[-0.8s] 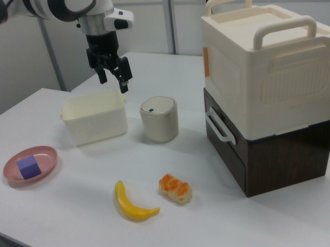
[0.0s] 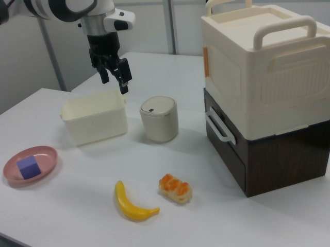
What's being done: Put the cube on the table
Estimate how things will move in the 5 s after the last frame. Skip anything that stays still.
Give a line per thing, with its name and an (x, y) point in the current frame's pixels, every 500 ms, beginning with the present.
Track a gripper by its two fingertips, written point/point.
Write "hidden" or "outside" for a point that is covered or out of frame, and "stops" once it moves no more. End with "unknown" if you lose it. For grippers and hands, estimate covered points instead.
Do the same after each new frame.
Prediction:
gripper: (125, 92)/(108, 83) (126, 92)/(107, 84) (126, 94)/(108, 85) (123, 99)/(102, 93) (99, 121)/(78, 122) (67, 129)/(43, 134) (35, 137)/(11, 144) (27, 155)/(6, 163) (39, 161)/(19, 169) (38, 167)/(24, 172) (37, 165)/(26, 170)

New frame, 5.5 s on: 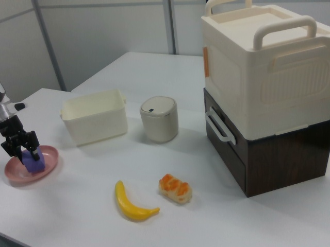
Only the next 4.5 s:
purple cube: (33, 160) (55, 154) (77, 147) (98, 143) (95, 159) (93, 167) stops
gripper: (38, 160)/(26, 164) (40, 150)/(29, 152) (74, 141)/(64, 142) (102, 145)/(93, 145) (107, 144)/(93, 145) (108, 143)/(93, 144) (131, 112)/(116, 108) (141, 97)/(122, 92) (143, 97)/(122, 90) (139, 94)/(122, 86)

